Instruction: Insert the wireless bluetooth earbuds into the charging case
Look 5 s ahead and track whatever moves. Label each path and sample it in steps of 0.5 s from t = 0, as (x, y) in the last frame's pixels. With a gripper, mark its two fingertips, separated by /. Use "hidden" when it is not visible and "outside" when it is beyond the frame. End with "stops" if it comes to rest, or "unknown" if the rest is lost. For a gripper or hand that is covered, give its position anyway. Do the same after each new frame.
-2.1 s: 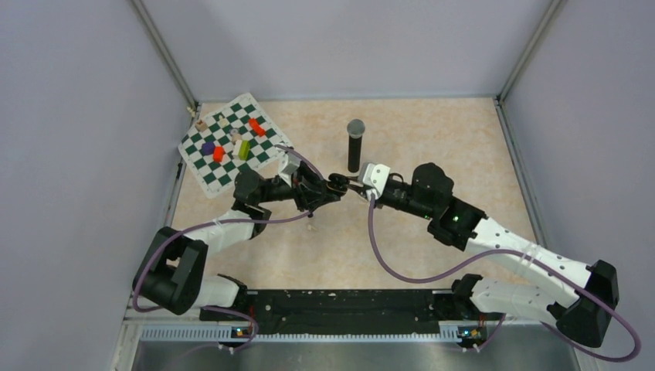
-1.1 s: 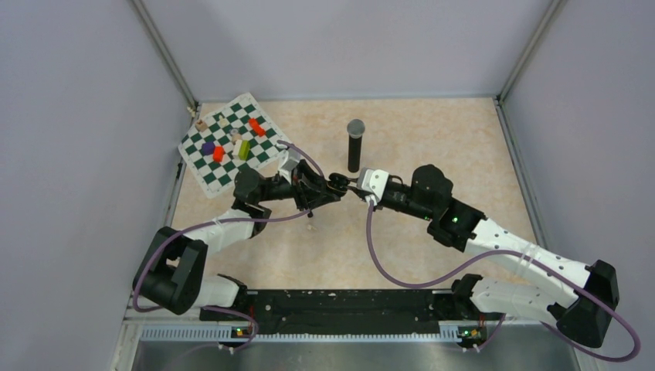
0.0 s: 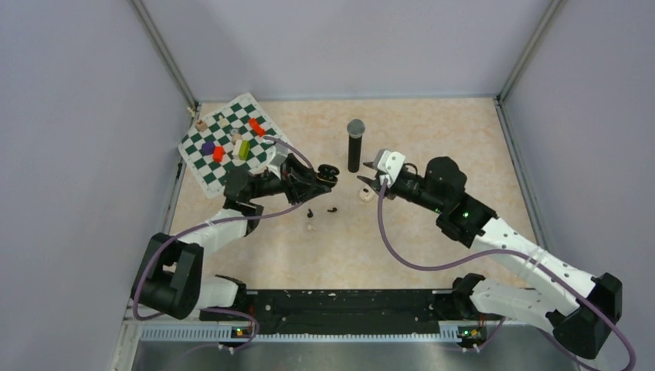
black charging case: (327, 174) (295, 165) (262, 155) (262, 156) (261, 158) (261, 158) (261, 158) (263, 157) (276, 156) (308, 144) (316, 152)
black earbud: (333, 210) (328, 203) (324, 196) (323, 197) (323, 198) (321, 197) (320, 197) (324, 190) (332, 165) hidden hidden
robot's left gripper: (331, 181)/(331, 187) (290, 158)/(293, 164) (267, 158)/(271, 164) (267, 160)/(271, 166) (267, 160)/(271, 167) (267, 161)/(271, 167) (267, 161)/(271, 167) (268, 162)/(271, 168) (288, 162)/(291, 168) (316, 151)/(319, 156) (322, 158)/(324, 163)
robot's right gripper: (358, 174)/(363, 164) (346, 191)/(349, 182) (329, 192)/(333, 185) (322, 197)/(326, 192) (322, 199)/(327, 194) (319, 195)/(326, 190) (320, 196)/(325, 191) (322, 196)/(324, 194) (336, 151)/(339, 148) (350, 128)/(354, 123) (344, 143)/(347, 138)

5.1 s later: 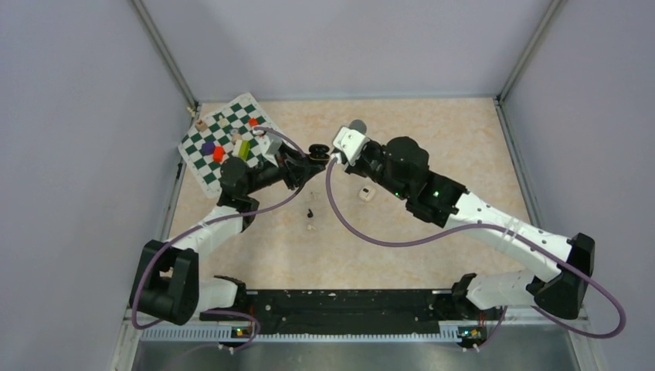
robot's right gripper: (341, 144)/(344, 139) (332, 153)/(334, 149) (330, 155)/(332, 150) (328, 156)/(331, 151) (326, 157)/(329, 152) (323, 156)/(326, 152) (323, 156)/(326, 152) (324, 156)/(326, 153) (325, 159)/(327, 156) (328, 149)/(330, 146) (324, 148)/(326, 145)

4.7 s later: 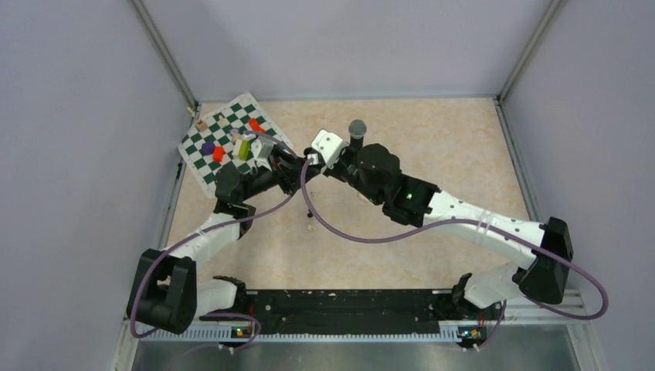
black charging case: (313, 157) (313, 157) (313, 158) (312, 156) (310, 154) (312, 156) (316, 163) (323, 180) stops
black earbud: hidden hidden hidden hidden hidden hidden (322, 163) (330, 181) stops
robot's left gripper: (318, 163)/(321, 168) (318, 163)/(321, 168) (318, 164)/(321, 168) (317, 162)/(320, 166) (316, 160)/(318, 165) (315, 160)/(318, 166) (318, 168)/(320, 174) (325, 186)/(325, 194) stops
robot's right gripper: (325, 148)/(328, 145) (322, 147)/(324, 144) (320, 152)/(322, 149) (324, 153)/(325, 151) (324, 153)/(326, 151) (323, 162)/(327, 155) (347, 148)/(363, 124) (340, 173)/(353, 149) (337, 182)/(346, 158) (337, 188)/(345, 164) (342, 192)/(349, 167)

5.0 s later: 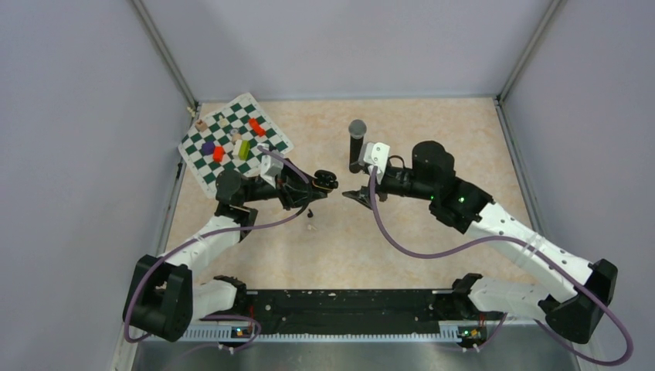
black charging case: (325, 180) (325, 180) (325, 180) (327, 183) (333, 191) (338, 201) (339, 205) (339, 204) (340, 205) (339, 205) (320, 191)
black earbud: (332, 182) (332, 182) (332, 182) (333, 186) (337, 195) (341, 205) (342, 209) (342, 208) (343, 209) (341, 209) (323, 195)
robot's left gripper: (327, 186)/(327, 193) (327, 186)/(328, 193) (327, 186)/(328, 193) (327, 187)/(328, 195) (334, 197)/(333, 204) (337, 209)/(336, 215) stops
robot's right gripper: (343, 191)/(349, 167) (339, 181)/(348, 159) (335, 190)/(342, 168) (337, 193)/(343, 169) (350, 210)/(352, 173) (350, 211)/(351, 175) (348, 215)/(348, 178) (344, 214)/(345, 177) (341, 212)/(344, 175) (337, 192)/(349, 156) (344, 193)/(356, 156)

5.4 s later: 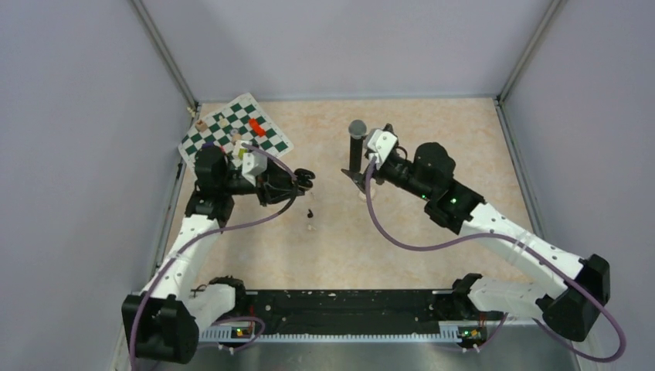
black charging case: (303, 179) (257, 181) (260, 186) (266, 186) (270, 184) (278, 186) (293, 200) (300, 209) (304, 214) (304, 214) (298, 212)
black earbud: (307, 182) (261, 184) (263, 188) hidden hidden hidden hidden hidden hidden (307, 217) (301, 216)
robot's left gripper: (305, 183)/(305, 191) (258, 184)/(261, 190) (258, 192)/(261, 199) (267, 187)/(268, 194) (268, 179)/(272, 185) (273, 177)/(277, 183) (295, 200)/(297, 206) (302, 212)/(303, 219) (303, 215)/(303, 222) (304, 219)/(304, 226) (297, 214)/(297, 221)
robot's right gripper: (343, 167)/(361, 137) (319, 194)/(329, 175) (302, 211)/(313, 194) (304, 213)/(316, 196) (306, 208)/(320, 194) (306, 200)/(317, 184) (314, 196)/(319, 166) (303, 217)/(308, 187) (305, 215)/(312, 185) (313, 193)/(324, 164) (311, 182)/(326, 160)

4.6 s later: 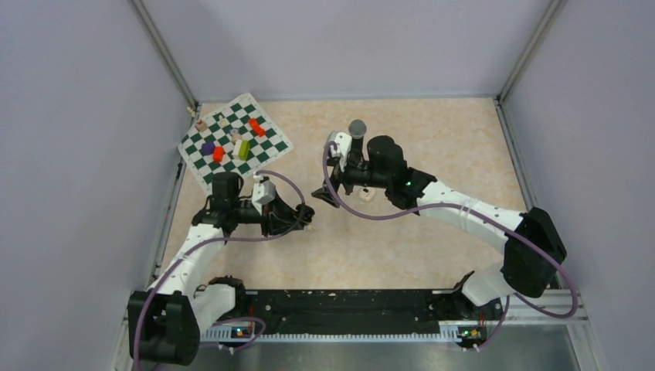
black charging case: (304, 214) (297, 211) (294, 211) stops
black earbud: (307, 217) (300, 215) (297, 215) stops
robot's left gripper: (304, 219)/(304, 225) (295, 213)/(295, 220) stops
robot's right gripper: (312, 193)/(324, 163) (310, 188)/(324, 168) (312, 188)/(324, 166) (315, 198)/(319, 169) (305, 210)/(310, 181) (302, 208)/(308, 179) (299, 210)/(306, 181) (303, 212)/(308, 183) (311, 186)/(321, 164) (312, 201)/(325, 187) (305, 216)/(316, 203)

